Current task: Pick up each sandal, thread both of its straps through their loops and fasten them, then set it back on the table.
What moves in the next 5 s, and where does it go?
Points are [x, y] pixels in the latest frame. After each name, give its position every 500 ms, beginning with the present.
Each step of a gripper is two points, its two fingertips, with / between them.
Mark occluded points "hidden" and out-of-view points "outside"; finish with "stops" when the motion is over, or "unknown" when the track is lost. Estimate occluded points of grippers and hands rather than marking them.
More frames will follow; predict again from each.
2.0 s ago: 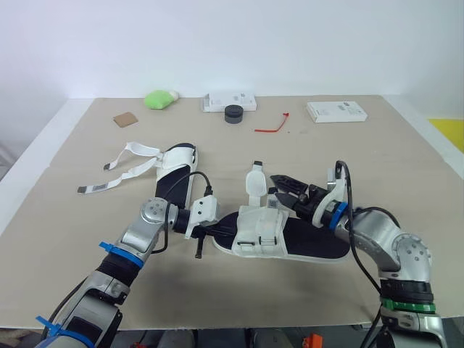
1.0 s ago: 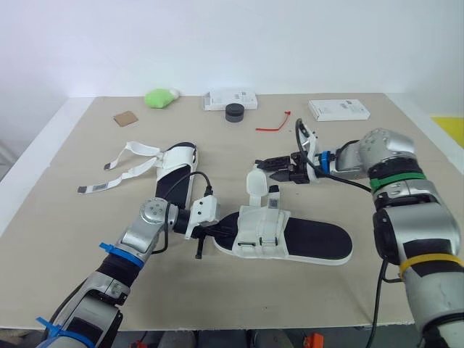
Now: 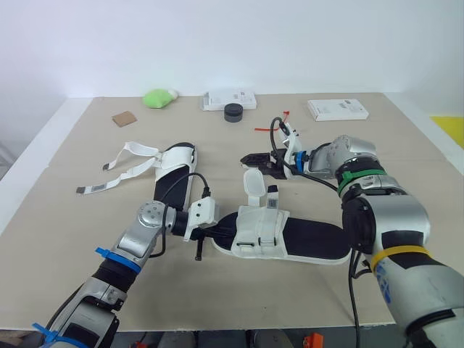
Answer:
black and white sandal: [280, 234] [280, 234] [280, 234] [280, 238] [281, 242] [281, 243] [282, 244] [283, 244] [282, 243] [281, 237] [282, 236]
right gripper: [240, 160]/[245, 165] [243, 165]/[246, 167] [238, 157]/[240, 159] [233, 197]/[235, 199] [235, 221]/[237, 224] [242, 213]/[248, 229] [303, 175]/[302, 198] [275, 271]/[274, 293] [255, 268]/[244, 281] [244, 267]/[243, 270] [247, 256]/[247, 260]

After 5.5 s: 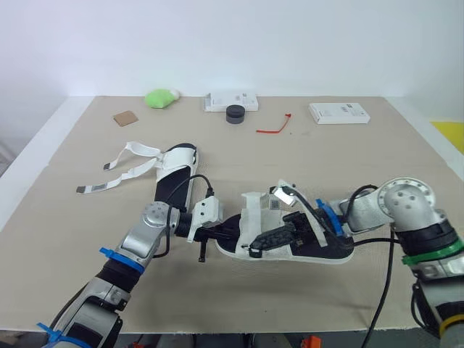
right gripper: [249, 246]/[251, 249] [248, 243]/[250, 246] [246, 240]/[248, 242] [245, 238]/[247, 240] [244, 241]/[245, 243] [242, 247]/[244, 250] [245, 257]/[246, 260] [244, 227]/[246, 229] [244, 227]/[246, 229] [244, 227]/[246, 230] [245, 231]/[247, 234]

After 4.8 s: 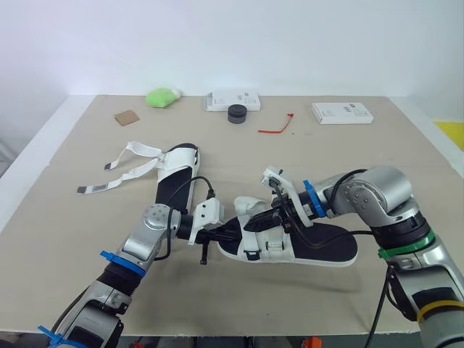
black and white sandal: [286, 237] [286, 238] [286, 239] [288, 239] [289, 239] [287, 238] [285, 233] [284, 230] [284, 229] [282, 226] [278, 223]
right gripper: [244, 227]/[246, 230] [246, 238]/[248, 241] [249, 246]/[250, 249] [269, 229]/[271, 241] [271, 250]/[267, 267] [265, 260]/[260, 279] [265, 259]/[257, 277] [264, 261]/[257, 275] [261, 270]/[258, 276] [251, 249]/[250, 252] [235, 209]/[236, 212]

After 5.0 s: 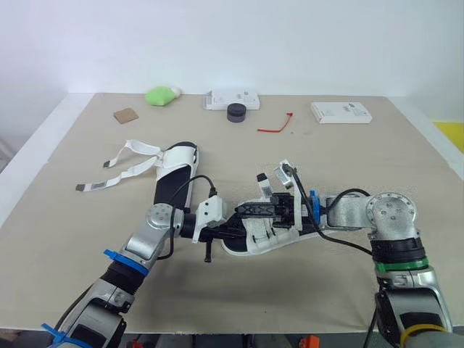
black and white sandal: [278, 223] [279, 223] [281, 223] [282, 223] [282, 223] [291, 216] [315, 200] [339, 184] [351, 174] [348, 173] [347, 173]
left gripper: [247, 233]/[247, 236] [247, 233]/[247, 237] [248, 235]/[248, 239] [247, 233]/[247, 237] [246, 232]/[246, 235] [238, 226]/[238, 229] [221, 214]/[222, 218] [204, 203]/[206, 206] [196, 197]/[197, 200] [196, 197]/[200, 201] [185, 187]/[198, 195]
right gripper: [235, 209]/[236, 212] [236, 205]/[239, 211] [232, 202]/[242, 211] [264, 208]/[268, 221] [296, 215]/[295, 230] [317, 211]/[314, 226] [320, 193]/[324, 199] [324, 174]/[333, 172] [323, 163]/[338, 155] [314, 162]/[332, 154] [298, 166]/[315, 155]

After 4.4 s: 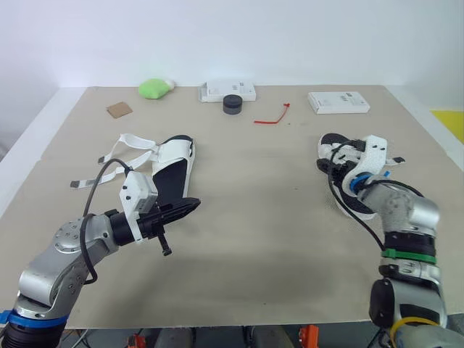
black and white sandal: [171, 175] [171, 175] [171, 175] [171, 173] [170, 170] [169, 164] [178, 162] [194, 201] [208, 226] [215, 233] [216, 233]
left gripper: [199, 199]/[200, 202] [187, 189]/[198, 196] [175, 179]/[196, 190] [172, 168]/[198, 180] [174, 158]/[203, 167] [178, 153]/[191, 157] [187, 155]/[194, 159] [192, 210]/[196, 214] [201, 242]/[204, 246] [207, 250]/[210, 254] [209, 250]/[212, 255]
right gripper: [317, 162]/[335, 154] [301, 165]/[319, 155] [285, 168]/[302, 156] [275, 172]/[292, 158] [268, 176]/[286, 162] [268, 177]/[284, 163] [273, 178]/[290, 164] [281, 203]/[292, 187] [273, 224]/[277, 216] [260, 235]/[261, 232] [253, 236]/[255, 233]

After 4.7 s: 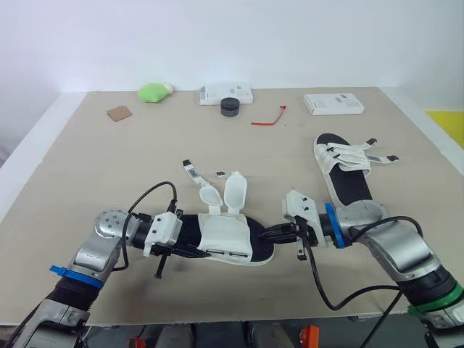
black and white sandal: [344, 171] [344, 171] [344, 171] [344, 172] [340, 174] [336, 177] [332, 176] [330, 176] stops
black and white sandal: [216, 234] [216, 233] [217, 231] [216, 230] [214, 231] [211, 233] [207, 234] [203, 235] [199, 237] stops
left gripper: [208, 251]/[211, 255] [210, 250]/[213, 254] [212, 249]/[215, 254] [213, 248]/[217, 253] [213, 249]/[217, 253] [212, 248]/[220, 263] [206, 236]/[218, 262] [197, 215]/[204, 231] [187, 195]/[189, 199] [196, 177]/[184, 191] [205, 170]/[188, 186]
right gripper: [257, 236]/[258, 233] [251, 235]/[253, 232] [246, 234]/[247, 231] [242, 233]/[242, 231] [239, 235]/[240, 232] [237, 236]/[237, 233] [233, 237]/[234, 234] [231, 238]/[231, 235] stops

